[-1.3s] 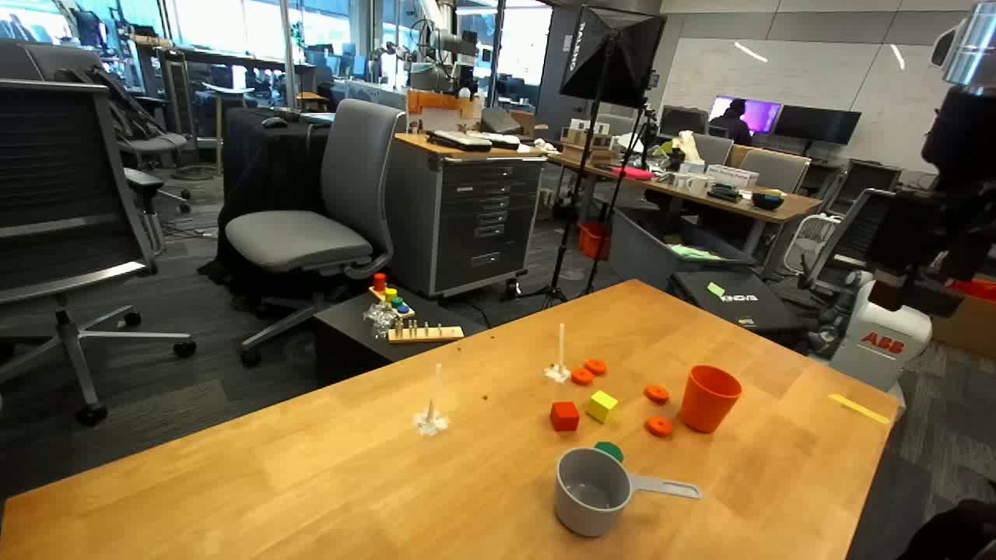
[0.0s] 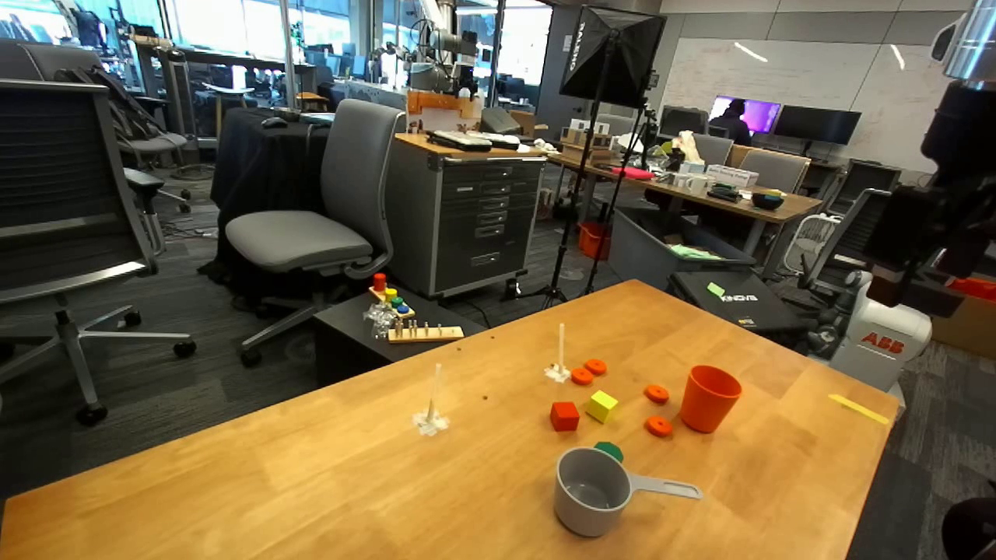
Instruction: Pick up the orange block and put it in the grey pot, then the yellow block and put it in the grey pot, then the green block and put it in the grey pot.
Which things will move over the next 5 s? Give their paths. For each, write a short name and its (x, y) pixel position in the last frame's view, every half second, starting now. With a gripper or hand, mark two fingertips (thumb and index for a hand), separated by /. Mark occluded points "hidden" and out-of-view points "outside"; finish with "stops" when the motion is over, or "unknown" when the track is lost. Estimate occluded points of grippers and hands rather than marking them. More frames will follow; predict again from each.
operator's hand: outside outside outside outside (971, 414)/(938, 425) (980, 405)/(944, 410) (990, 384)/(964, 389) (964, 396)/(934, 403) (956, 421)/(922, 429) (957, 422)/(920, 426) (959, 407)/(928, 415)
gripper: (948, 271)/(882, 298) (948, 271)/(882, 298) (948, 271)/(882, 298) (935, 259)/(870, 282) (823, 224)/(758, 237) (742, 296)/(679, 310) (723, 299)/(660, 314) (694, 336)/(636, 353) (650, 365)/(596, 383) (671, 374)/(623, 403) (657, 352)/(611, 378)

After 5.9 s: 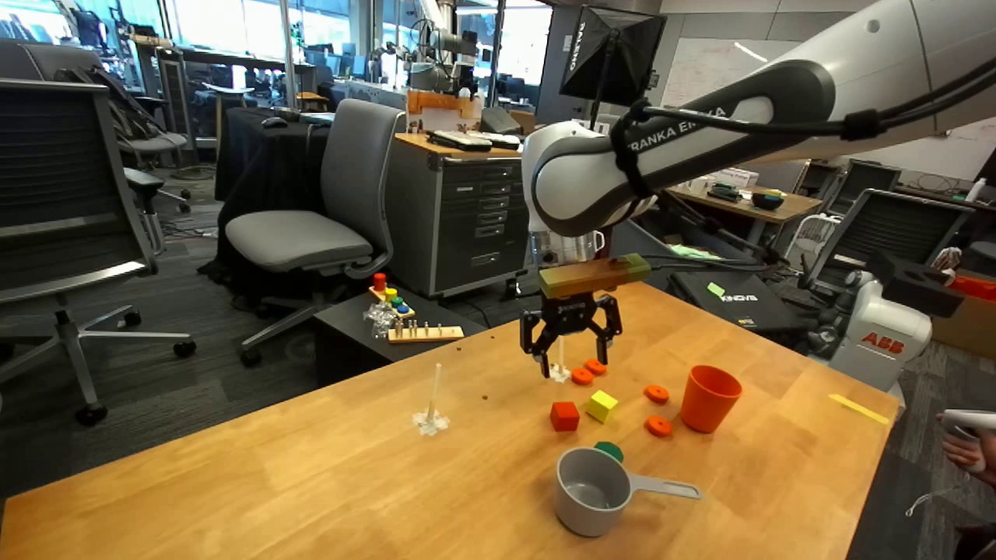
orange block: (565, 415) (565, 415) (565, 415) (567, 415) (563, 397) (542, 351) (537, 373) (571, 430) (613, 446) (597, 486) (588, 495)
operator's hand: (982, 436)/(946, 440) (991, 448)/(955, 449) (993, 456)/(960, 456) (992, 448)/(959, 449) (992, 405)/(963, 409) outside outside outside outside outside outside
gripper: (603, 363)/(550, 376) (600, 387)/(548, 401) (595, 400)/(542, 416) (592, 412)/(553, 425) (582, 408)/(561, 414) (556, 353)/(533, 357) (551, 376)/(525, 381) (583, 438)/(555, 446) (626, 451)/(598, 461) (664, 436)/(620, 451) (678, 402)/(618, 429)

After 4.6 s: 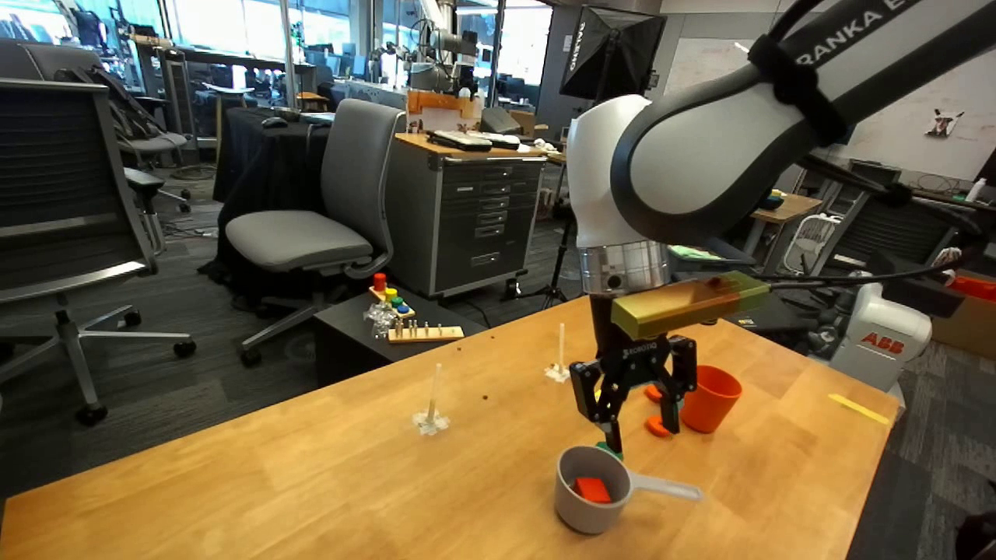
yellow block: (602, 406) (602, 406) (602, 406) (602, 406) (602, 406) (602, 406) (602, 406) (603, 405) (604, 404) (594, 384) (583, 364)
operator's hand: outside outside outside (967, 406)/(931, 411) (965, 425)/(928, 430) (963, 444)/(925, 450) (969, 445)/(931, 452) (965, 440)/(931, 449) (956, 432)/(926, 443) (973, 411)/(944, 418) (991, 389)/(961, 392)
gripper: (669, 430)/(618, 448) (678, 394)/(620, 421) (680, 343)/(629, 372) (656, 329)/(608, 354) (639, 345)/(597, 373) (622, 361)/(583, 389) (612, 383)/(575, 412) (612, 392)/(576, 420) (613, 403)/(597, 413) (615, 390)/(601, 396) (595, 368)/(580, 373)

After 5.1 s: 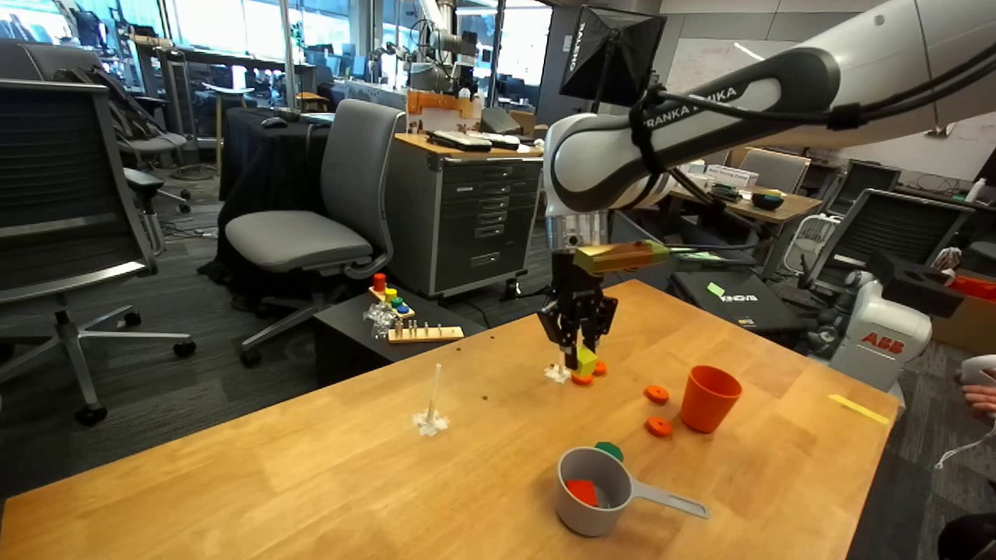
orange block: (580, 496) (580, 496) (580, 496) (580, 496) (580, 496) (579, 496) (579, 496) (579, 496) (579, 496) (581, 496) (604, 495)
yellow block: (582, 361) (567, 398) (572, 424) (588, 445) (603, 461) (604, 480) (605, 492) (605, 492) (605, 492) (605, 491) (607, 476)
gripper: (591, 364)/(576, 369) (570, 382)/(553, 388) (577, 465)/(559, 478) (591, 469)/(572, 484) (617, 451)/(599, 464) (645, 432)/(599, 464) (657, 405)/(610, 439) (673, 408)/(618, 431) (668, 406)/(608, 419) (609, 427)/(544, 420) (560, 426)/(500, 396)

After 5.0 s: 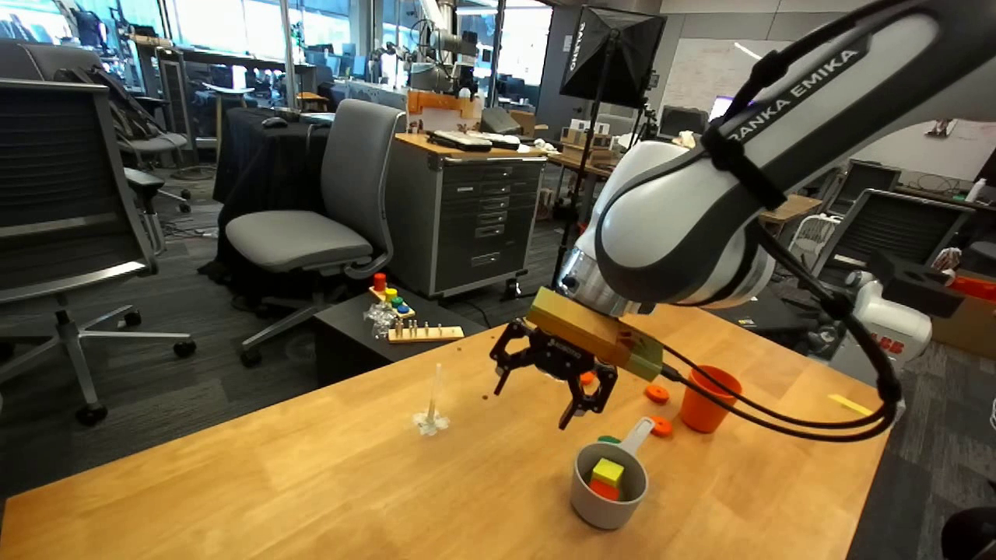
gripper: (560, 426)/(500, 396) (542, 381)/(488, 338) (586, 419)/(533, 374) (603, 401)/(552, 354) (646, 427)/(591, 378) (693, 443)/(633, 393) (681, 426)/(627, 375) (682, 437)/(629, 384) (687, 447)/(636, 395) (679, 458)/(629, 407) (655, 457)/(624, 426)

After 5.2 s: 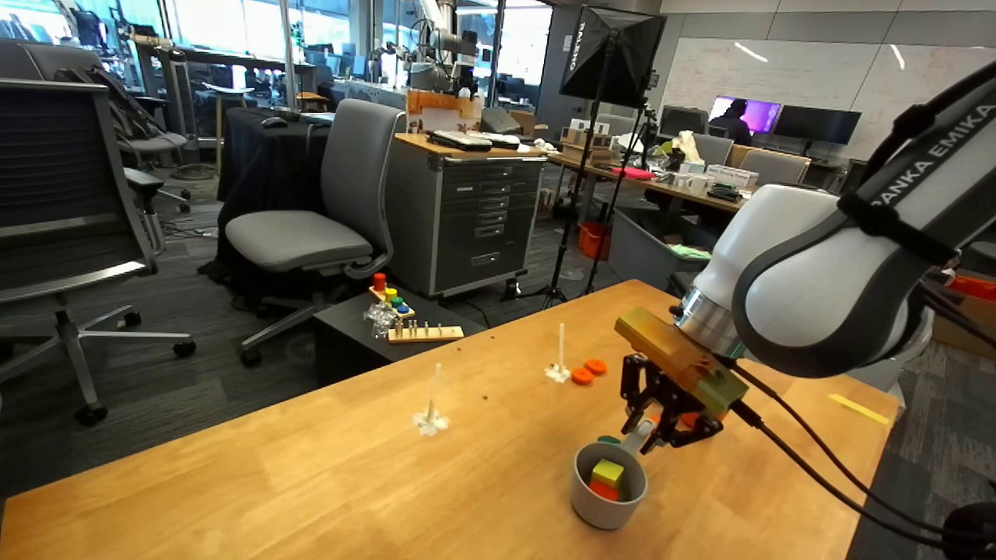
orange block: (604, 495) (583, 501) (563, 508) (544, 515) (531, 521) (519, 528) (507, 523) (495, 516) (483, 510) stops
yellow block: (607, 476) (589, 483) (570, 490) (553, 497) (542, 502) (530, 506) (517, 502) (505, 495) (492, 488) stops
grey pot with handle: (612, 481) (592, 488) (572, 495) (553, 502) (541, 506) (528, 509) (516, 505) (503, 499) (490, 492) stops
green cylinder block: (607, 456) (599, 457) (591, 458) (584, 459) (577, 461) (571, 463) stops
gripper: (645, 453)/(626, 433) (637, 449)/(625, 438) (621, 461)/(609, 449) (590, 470)/(578, 458) (574, 475)/(561, 462) (569, 472)/(556, 460) (551, 464)/(538, 453) (532, 452)/(519, 440) (536, 454)/(505, 428) (548, 455)/(496, 410) (551, 432)/(500, 385)

